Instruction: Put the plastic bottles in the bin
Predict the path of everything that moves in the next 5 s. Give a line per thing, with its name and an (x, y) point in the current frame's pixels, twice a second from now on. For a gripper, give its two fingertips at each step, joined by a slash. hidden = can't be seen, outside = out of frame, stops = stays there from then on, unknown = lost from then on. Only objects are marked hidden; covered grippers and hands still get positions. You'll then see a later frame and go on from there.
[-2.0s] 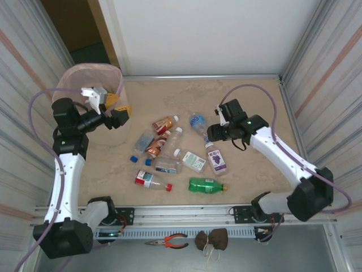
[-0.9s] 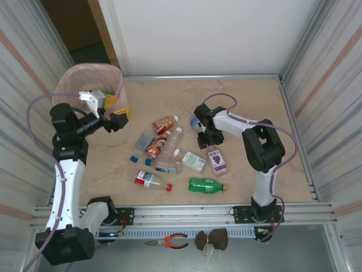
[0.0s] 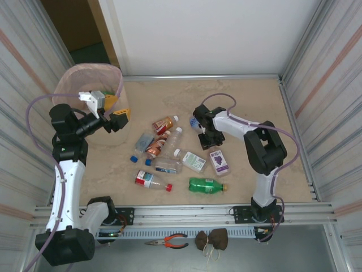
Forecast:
purple grape-label bottle: (218, 160) (219, 148) (218, 134) (216, 127) (215, 124) (215, 123) (213, 120) (199, 109) (140, 86) (113, 80) (108, 86)
robot's left gripper: (118, 99)/(130, 110) (127, 96)/(139, 110) (163, 102)/(173, 117) (203, 109)/(213, 121) (212, 120)/(221, 129) (215, 123)/(220, 129) (215, 122)/(219, 128) (200, 111)/(205, 117) (143, 86)/(150, 89) (90, 77)/(95, 73) (83, 87)/(85, 79)
robot's right gripper: (207, 147)/(214, 145) (212, 133)/(219, 131) (213, 111)/(221, 110) (216, 101)/(224, 101) (217, 99)/(225, 99) (218, 98)/(225, 98) (219, 98)/(231, 99) (230, 97)/(244, 97) stops

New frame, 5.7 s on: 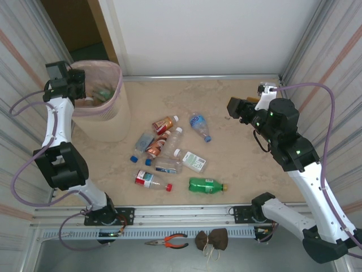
clear bottle with bright blue label: (200, 126) (200, 126) (200, 126) (200, 126) (200, 126) (200, 126) (200, 126) (199, 125) (199, 121) (200, 117) (204, 114)
bin with pink liner: (95, 100) (95, 100) (95, 100) (95, 100) (90, 103) (88, 104) (88, 104) (88, 104) (88, 104) (95, 102) (104, 92)
robot's left gripper: (83, 88)/(83, 75) (82, 88)/(81, 72) (80, 77)/(82, 63) (91, 89)/(97, 80) (97, 99)/(103, 93) (99, 99)/(105, 94) (99, 99)/(106, 93) (101, 89)/(112, 86) (110, 85)/(120, 85) (120, 81)/(124, 82) (132, 75)/(135, 77)
robot's right gripper: (232, 98)/(247, 99) (233, 98)/(248, 99) (226, 100)/(241, 101) (213, 112)/(227, 112) (203, 140)/(213, 137) (202, 140)/(211, 136) (204, 139)/(211, 136) (204, 139)/(209, 137) (204, 135)/(209, 133) (206, 132)/(211, 130) (211, 131)/(216, 130)

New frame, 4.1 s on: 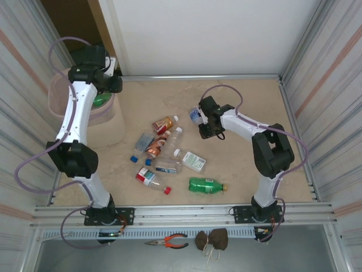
clear bottle with bright blue label: (199, 120) (201, 116) (205, 114) (202, 110) (186, 120) (180, 136) (178, 142) (178, 142) (177, 138) (153, 105) (111, 66)
bin with pink liner: (88, 104) (96, 101) (106, 90) stops
robot's left gripper: (111, 86)/(119, 86) (123, 80)/(127, 80) (133, 75)/(136, 76) (128, 68)/(138, 71) (140, 77)/(151, 83) (172, 111)/(179, 124) (182, 131)/(187, 144) (182, 137)/(185, 146) (179, 136)/(182, 143) (155, 105)/(160, 110) (112, 65)/(120, 68)
robot's right gripper: (205, 134)/(210, 132) (206, 132)/(212, 130) (211, 131)/(216, 129) (210, 123)/(215, 121) (199, 132)/(202, 126) (198, 128)/(197, 122) (198, 129)/(196, 124) (198, 129)/(196, 124) (202, 135)/(199, 124) (208, 138)/(209, 125) (207, 141)/(207, 129)

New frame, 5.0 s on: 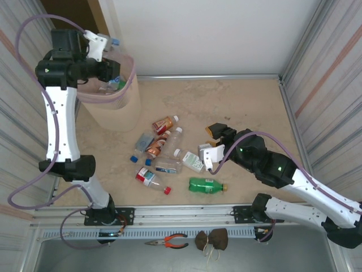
clear bottle with bright blue label: (111, 66) (107, 72) (103, 77) (105, 83) hidden hidden hidden hidden hidden hidden hidden
green bottle with yellow cap: (206, 185) (206, 185) (206, 185) (206, 185) (206, 185) (206, 185) (206, 185) (206, 185) (206, 189) (207, 188) (206, 177)
robot's left gripper: (111, 65)/(120, 67) (95, 64)/(102, 63) (101, 79)/(108, 78) (102, 89)/(113, 88) (96, 81)/(109, 80) (101, 80)/(113, 79) (103, 86)/(116, 85) (107, 88)/(120, 88) (108, 89)/(121, 89) (108, 89)/(121, 88) (121, 91)/(133, 93)
robot's right gripper: (207, 141)/(207, 129) (206, 142)/(206, 129) (208, 145)/(208, 132) (207, 145)/(208, 132) (205, 149)/(207, 134) (202, 166)/(206, 149) (207, 186)/(208, 168) (210, 195)/(210, 177) (211, 199)/(210, 183) (211, 198)/(210, 185) (209, 183)/(209, 169)

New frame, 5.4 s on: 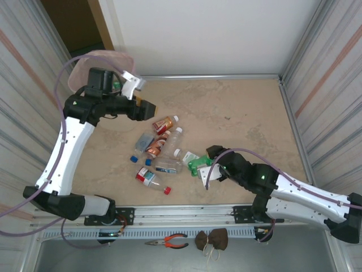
green bottle with yellow cap: (205, 163) (200, 148) (197, 148) (194, 149) (194, 150) (168, 120) (142, 91) (116, 68) (98, 73) hidden (97, 88)
robot's left gripper: (147, 103)/(157, 109) (175, 127)/(182, 138) (188, 146)/(193, 156) (193, 151)/(196, 159) (193, 151)/(196, 159) (185, 142)/(189, 149) (152, 103)/(160, 108) (112, 71)/(122, 73) (90, 75)/(102, 77) (90, 87)/(100, 91) (94, 90)/(108, 95)
robot's right gripper: (210, 163)/(208, 151) (204, 140)/(199, 134) (199, 140)/(192, 135) (196, 141)/(190, 137) (197, 141)/(190, 137) (202, 145)/(195, 135) (209, 152)/(208, 133) (209, 154)/(209, 135) (208, 155)/(209, 136) (206, 158)/(206, 138) (206, 159)/(207, 138)

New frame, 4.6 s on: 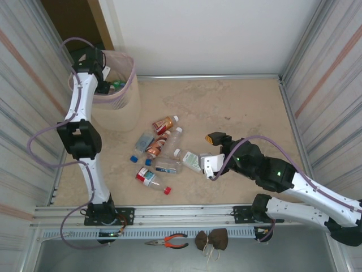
clear bottle with pale green label: (191, 161) (191, 161) (191, 161) (191, 161) (191, 161) (191, 161) (192, 160) (200, 155) (209, 150) stops
robot's left gripper: (92, 89)/(102, 93) (95, 88)/(110, 92) (96, 78)/(113, 81) (116, 82)/(127, 81) (129, 87)/(138, 86) (130, 92)/(139, 90) stops
robot's right gripper: (206, 158)/(207, 138) (205, 159)/(207, 138) (200, 146)/(212, 126) (203, 137)/(218, 129) (195, 152)/(208, 144) (187, 164)/(198, 152) (188, 166)/(198, 153) (193, 157)/(203, 148) (202, 150)/(216, 144) (198, 145)/(212, 138) (200, 146)/(211, 140)

